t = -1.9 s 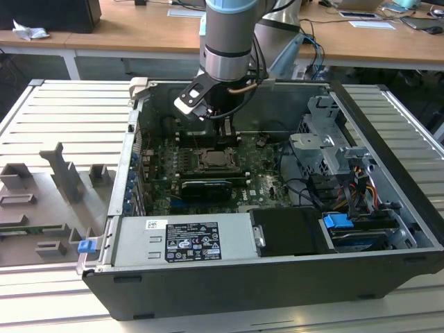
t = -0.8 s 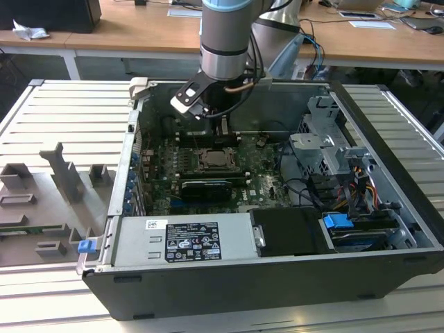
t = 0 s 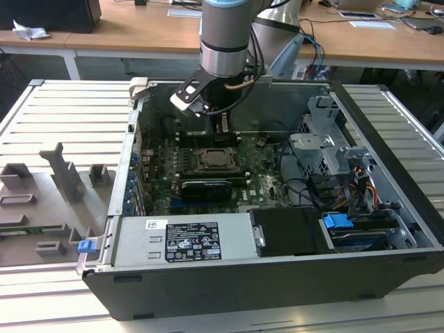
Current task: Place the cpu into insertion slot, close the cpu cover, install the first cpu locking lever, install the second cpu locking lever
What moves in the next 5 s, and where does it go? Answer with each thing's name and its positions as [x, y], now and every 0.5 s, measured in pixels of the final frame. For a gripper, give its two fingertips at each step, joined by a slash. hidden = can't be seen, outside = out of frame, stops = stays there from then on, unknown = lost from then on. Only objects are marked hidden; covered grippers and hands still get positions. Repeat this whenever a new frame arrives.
gripper: [218, 147]/[217, 147] [218, 145]/[218, 145] [218, 142]/[218, 142] [218, 138]/[218, 138] [219, 134]/[218, 134] stops

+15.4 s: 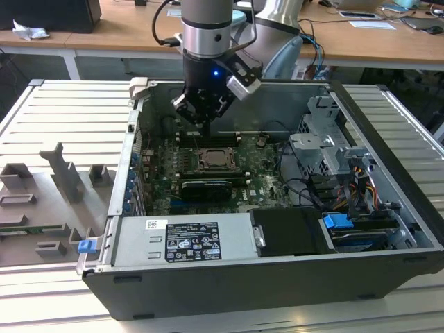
metal CPU locking lever: [195, 141] [195, 141] [195, 141] [195, 141] [195, 141] [195, 141] [195, 141] [195, 141] [198, 141] [202, 141] [207, 142]
gripper: [205, 136]/[205, 137] [205, 138]/[205, 138] [205, 138]/[205, 138] [197, 138]/[197, 138] [192, 139]/[192, 139] [187, 139]/[187, 139] [186, 141]/[186, 141] [186, 138]/[185, 138] [186, 135]/[185, 135] [186, 134]/[186, 134] [192, 133]/[192, 133]

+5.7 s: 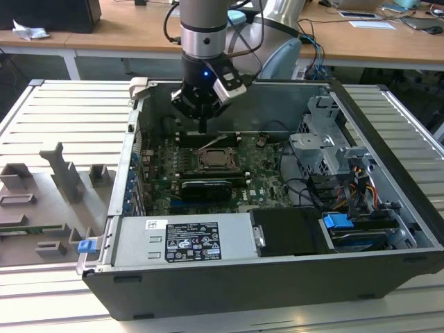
gripper: [205, 132]/[205, 132] [213, 133]/[213, 133] [213, 133]/[213, 133] [214, 133]/[213, 133] [214, 133]/[214, 133] [214, 137]/[214, 137] [215, 137]/[215, 137] [217, 139]/[217, 139] [219, 140]/[218, 140] [220, 141]/[220, 141] [222, 142]/[221, 142]

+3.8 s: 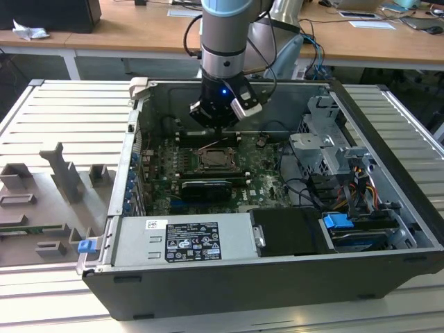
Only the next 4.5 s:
gripper: [218, 139]/[217, 140] [220, 141]/[219, 141] [221, 142]/[221, 142] [222, 143]/[221, 143] [222, 144]/[222, 144] stops

